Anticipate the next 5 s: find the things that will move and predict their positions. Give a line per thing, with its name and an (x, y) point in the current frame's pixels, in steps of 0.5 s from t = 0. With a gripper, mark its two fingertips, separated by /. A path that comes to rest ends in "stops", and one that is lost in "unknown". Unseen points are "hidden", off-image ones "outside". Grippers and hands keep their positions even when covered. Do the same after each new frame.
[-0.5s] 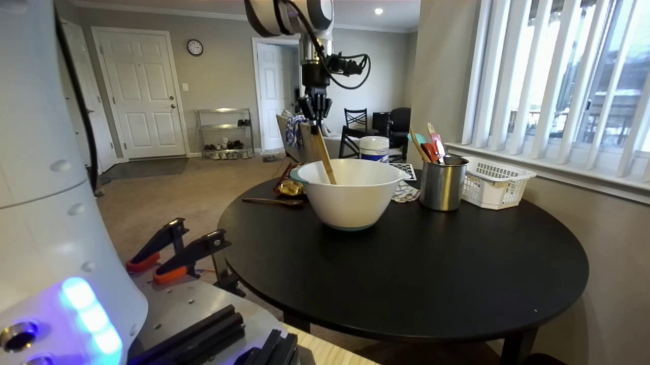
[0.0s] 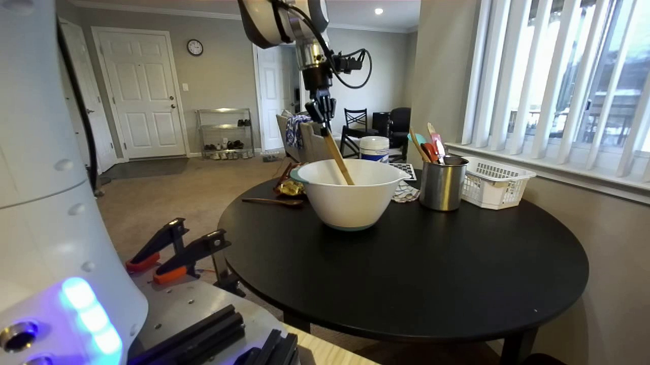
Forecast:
wooden spoon: (343, 168) (338, 167) (333, 166) (318, 166) (314, 165) (321, 167) (342, 165) (341, 162) (336, 159) (323, 159) (313, 164)
gripper: (327, 136)/(325, 136) (325, 133)/(323, 134) (319, 133)/(316, 134) (309, 131)/(306, 132) (305, 131)/(302, 132) (313, 133)/(309, 134) (329, 132)/(326, 134) (324, 118)/(322, 120) (315, 117)/(312, 118) (305, 121)/(302, 122) (298, 128)/(294, 128)

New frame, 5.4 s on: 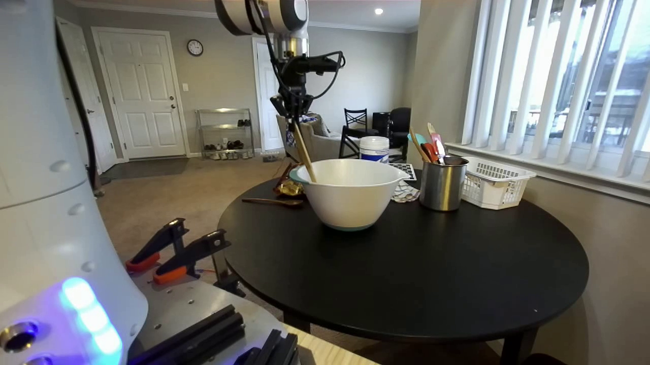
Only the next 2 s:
wooden spoon: (309, 167) (331, 165) (333, 163) (328, 175) (325, 179)
gripper: (295, 131)/(292, 132) (311, 129)/(309, 130) (311, 128)/(309, 129) (312, 128)/(307, 131) (316, 124)/(302, 132)

